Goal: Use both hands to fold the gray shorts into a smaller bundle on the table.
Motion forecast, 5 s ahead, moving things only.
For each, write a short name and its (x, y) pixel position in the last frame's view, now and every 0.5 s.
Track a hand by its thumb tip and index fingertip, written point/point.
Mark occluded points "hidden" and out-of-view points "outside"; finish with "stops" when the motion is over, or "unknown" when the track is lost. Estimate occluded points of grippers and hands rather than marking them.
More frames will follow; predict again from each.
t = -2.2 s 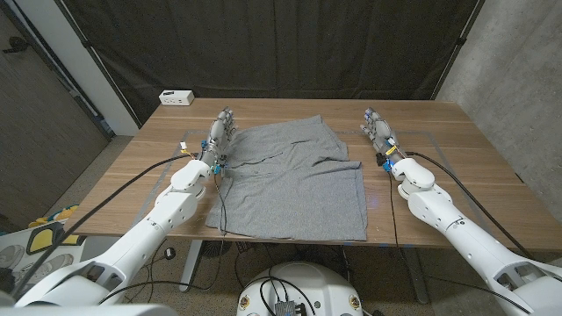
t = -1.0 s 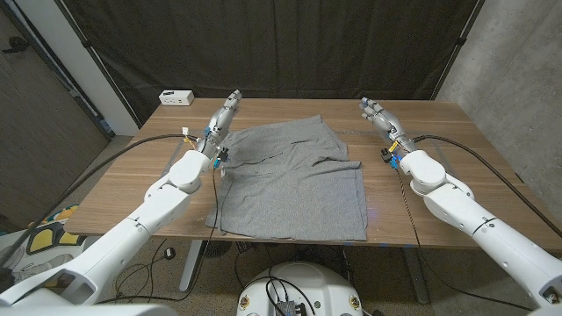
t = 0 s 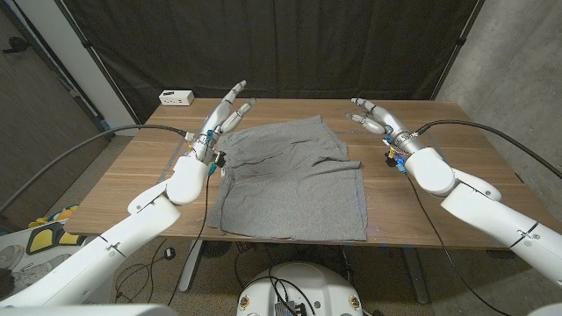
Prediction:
left robot hand: (255, 100)/(245, 82) (256, 109)/(246, 87) (258, 119)/(247, 93) (258, 128)/(248, 101) (258, 139)/(248, 110) (256, 149)/(246, 121) (251, 161)/(243, 132) (249, 171)/(241, 144) (247, 179)/(241, 154) (245, 187)/(242, 163) (244, 196)/(242, 170)
right robot hand: (346, 114)/(351, 99) (345, 125)/(350, 108) (344, 136)/(348, 117) (343, 147)/(347, 127) (341, 159)/(345, 139) (339, 172)/(345, 151) (338, 182)/(343, 161) (337, 191)/(340, 170) (334, 200)/(337, 180) (333, 209)/(335, 188) (333, 218)/(335, 196)

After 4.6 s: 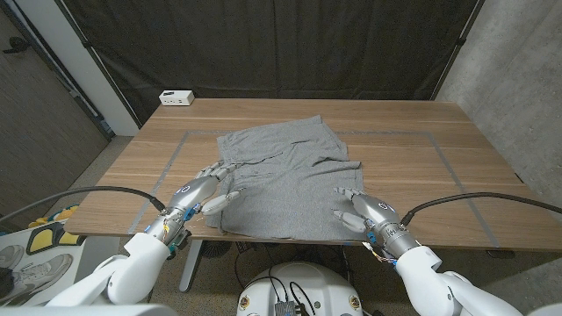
gray shorts: (288, 183) (288, 183) (288, 183) (288, 183) (288, 183) (288, 183) (289, 180) (289, 179) (288, 176) (287, 172) (286, 168)
left robot hand: (245, 189)/(242, 164) (244, 197)/(241, 171) (238, 209)/(240, 181) (234, 216)/(238, 189) (229, 223)/(236, 198) (228, 223)/(235, 205) (226, 216)/(232, 208) (224, 213)/(229, 209) (221, 205)/(227, 202) (220, 199)/(225, 195) (217, 190)/(223, 186)
right robot hand: (333, 211)/(335, 190) (333, 220)/(335, 197) (336, 230)/(338, 205) (339, 232)/(338, 207) (341, 234)/(339, 210) (342, 234)/(339, 214) (345, 229)/(339, 218) (346, 228)/(340, 220) (346, 222)/(341, 216) (347, 214)/(341, 209) (346, 205)/(340, 199)

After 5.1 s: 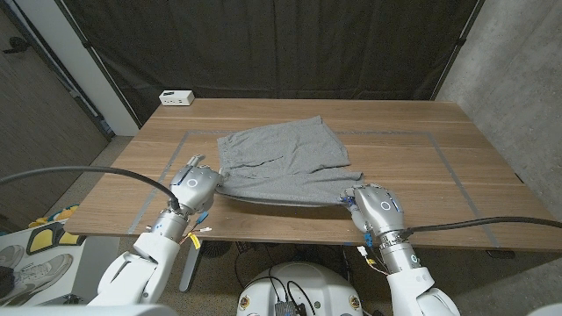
gray shorts: (286, 167) (284, 162) (283, 159) (282, 156) (281, 153) (281, 152) (281, 152) (279, 151) (277, 148) (274, 144) (272, 140)
left robot hand: (217, 188)/(222, 184) (215, 177)/(220, 174) (212, 170)/(218, 166) (210, 162)/(215, 158) (208, 155)/(213, 149) (209, 147)/(214, 141) (211, 140)/(217, 135) (209, 136)/(216, 131) (204, 132)/(211, 128) (201, 124)/(208, 120) (202, 116)/(209, 112)
right robot hand: (346, 203)/(340, 197) (345, 193)/(339, 188) (345, 181)/(339, 175) (344, 169)/(338, 163) (344, 157)/(338, 151) (343, 147)/(337, 141) (342, 139)/(336, 134) (339, 133)/(332, 128) (334, 126)/(328, 121) (330, 120)/(324, 114) (327, 113)/(321, 108)

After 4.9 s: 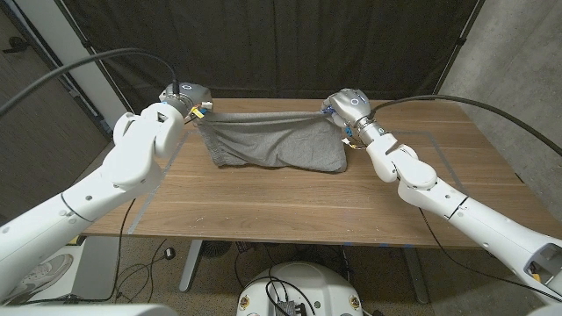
left robot hand: (202, 117)/(209, 112) (203, 113)/(210, 109) (202, 113)/(208, 109) (201, 113)/(207, 109) (202, 117)/(208, 113) (203, 121)/(209, 117) (205, 126)/(210, 121) (209, 131)/(214, 126) (215, 133)/(215, 123) (220, 130)/(213, 116) (224, 127)/(210, 110)
right robot hand: (328, 114)/(322, 109) (323, 110)/(317, 105) (320, 108)/(313, 103) (316, 106)/(310, 102) (312, 109)/(305, 104) (307, 111)/(300, 107) (303, 115)/(296, 110) (304, 119)/(296, 112) (307, 121)/(299, 111) (305, 121)/(300, 109) (298, 121)/(297, 109)

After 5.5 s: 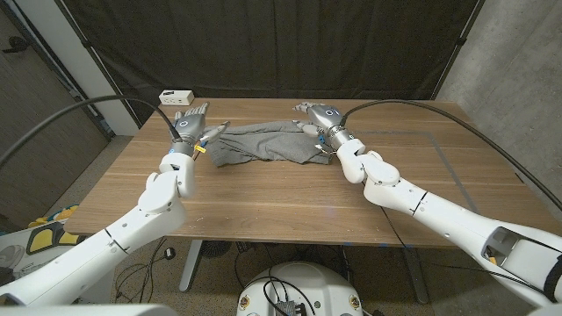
left robot hand: (229, 123)/(207, 104) (232, 128)/(207, 109) (234, 137)/(211, 116) (239, 147)/(216, 125) (241, 155)/(220, 132) (240, 160)/(224, 139) (235, 160)/(225, 144) (230, 159)/(225, 147) (229, 155)/(226, 147) (231, 152)/(231, 144) (235, 148)/(238, 140)
right robot hand: (292, 121)/(294, 108) (290, 130)/(291, 116) (286, 139)/(289, 124) (284, 145)/(288, 131) (284, 149)/(288, 137) (286, 154)/(289, 142) (288, 158)/(291, 145) stops

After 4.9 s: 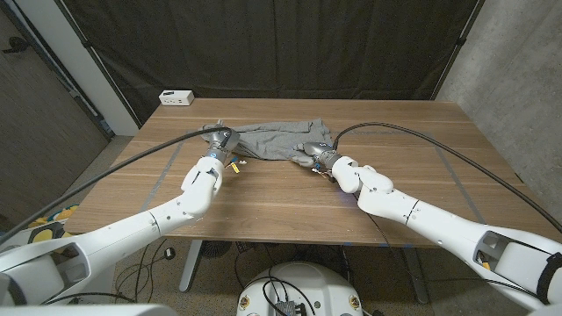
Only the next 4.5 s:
gray shorts: (270, 141) (270, 141) (272, 139) (274, 138) (276, 137) (280, 136) (284, 135) (288, 134) (292, 134) (296, 134)
left robot hand: (234, 149)/(236, 141) (239, 143)/(244, 135) (243, 137)/(248, 129) (245, 132)/(251, 126) (248, 128)/(253, 122) (251, 123)/(257, 117) (259, 118)/(265, 112) (269, 116)/(275, 109) (280, 114)/(287, 108) (291, 115)/(298, 109)

